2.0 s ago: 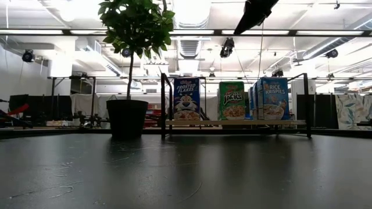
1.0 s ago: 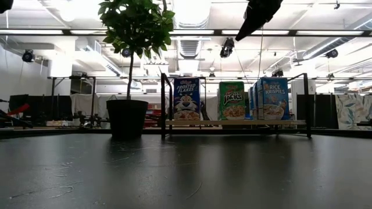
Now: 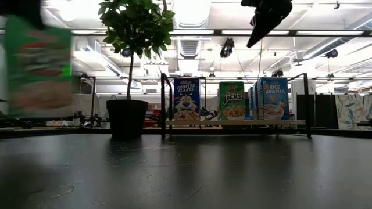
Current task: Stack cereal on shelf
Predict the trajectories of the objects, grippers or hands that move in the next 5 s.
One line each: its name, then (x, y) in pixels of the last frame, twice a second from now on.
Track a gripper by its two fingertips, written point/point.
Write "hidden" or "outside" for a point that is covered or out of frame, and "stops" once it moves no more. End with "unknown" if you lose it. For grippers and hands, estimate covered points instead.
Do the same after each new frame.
green Apple Jacks cereal box: (39, 70) (172, 38) (224, 49) (230, 75) (234, 92) (237, 92) (236, 93) (235, 94) (235, 96) (239, 98) (237, 98)
left gripper: (43, 30)/(49, 33) (164, 6)/(167, 10) (221, 21)/(219, 25) (231, 50)/(228, 54) (237, 70)/(234, 73) (239, 72)/(237, 74) (239, 72)/(236, 75) (238, 75)/(235, 77) (237, 77)/(234, 79) (236, 74)/(231, 76) (226, 57)/(224, 56)
right gripper: (247, 46)/(249, 48) (263, 45)/(265, 46) (267, 38)/(270, 40) (271, 37)/(274, 39) (273, 36)/(276, 38) (273, 36)/(276, 38) (273, 36)/(276, 38) (273, 36)/(276, 38) (273, 36)/(276, 38) (272, 37)/(275, 39) (265, 43)/(268, 45)

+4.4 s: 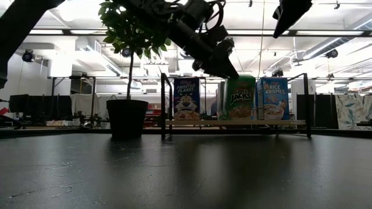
left gripper: (238, 78)/(233, 80) (228, 61)/(226, 60) (218, 43)/(219, 39) (206, 29)/(210, 23) (187, 28)/(191, 23) (168, 27)/(172, 22) (153, 26)/(157, 22) stops
right gripper: (273, 36)/(276, 38) (266, 42)/(269, 44) (259, 48)/(262, 50) (252, 55)/(255, 56) (244, 63)/(247, 65) (236, 72)/(238, 73) (229, 77)/(232, 78) (231, 70)/(234, 71) (243, 75)/(246, 77) (246, 77)/(249, 78) (243, 78)/(246, 79)

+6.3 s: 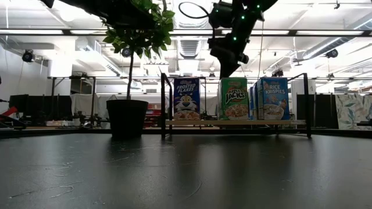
right gripper: (220, 80)/(222, 81) (218, 80)/(220, 82) (222, 76)/(224, 77) (229, 73)/(232, 74) (233, 81)/(236, 82) (231, 81)/(234, 82) (229, 79)/(232, 80) (226, 78)/(229, 79) (225, 84)/(228, 85) (224, 88)/(227, 89) (223, 85)/(226, 86)

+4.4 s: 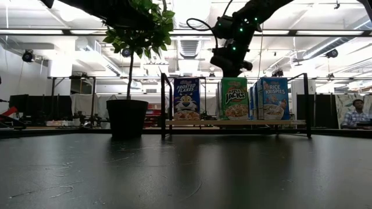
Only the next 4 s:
left gripper: (152, 28)/(156, 24) (152, 28)/(155, 24) (151, 29)/(155, 25) (150, 30)/(153, 26) (137, 28)/(140, 24) (109, 21)/(110, 18) (85, 16)/(85, 13) (77, 12)/(78, 9) (77, 20)/(77, 16)
right gripper: (224, 88)/(227, 89) (223, 85)/(226, 87) (221, 76)/(224, 78) (215, 42)/(218, 45) (220, 24)/(223, 27) (243, 28)/(244, 31) (263, 32)/(264, 35) (276, 33)/(277, 36) (289, 27)/(291, 30)

